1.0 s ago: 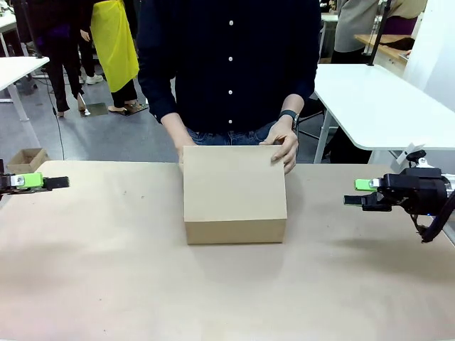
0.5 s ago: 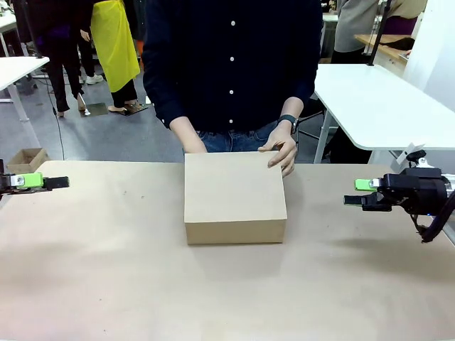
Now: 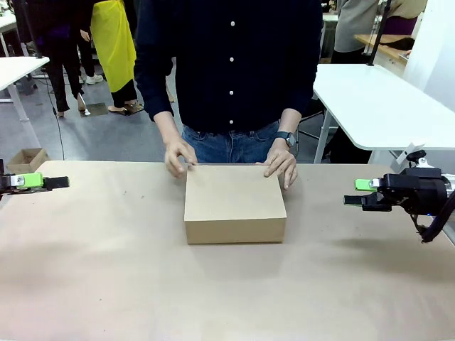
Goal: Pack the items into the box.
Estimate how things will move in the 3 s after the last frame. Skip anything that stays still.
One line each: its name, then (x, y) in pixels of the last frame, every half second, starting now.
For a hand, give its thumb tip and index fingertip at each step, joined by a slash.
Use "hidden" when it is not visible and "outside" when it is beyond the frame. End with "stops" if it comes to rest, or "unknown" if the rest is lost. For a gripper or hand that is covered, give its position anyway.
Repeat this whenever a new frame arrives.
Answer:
hand on the left: (196, 161)/(193, 163) (200, 165)/(200, 174) (202, 167)/(202, 175) (201, 144)/(196, 147) (196, 147)/(191, 153) (191, 159)/(186, 168) (188, 166)/(183, 177)
hand on the right: (257, 163)/(266, 175) (259, 170)/(265, 179) (258, 172)/(265, 179) (252, 148)/(257, 152) (255, 151)/(259, 156) (259, 162)/(264, 169) (262, 168)/(267, 177)

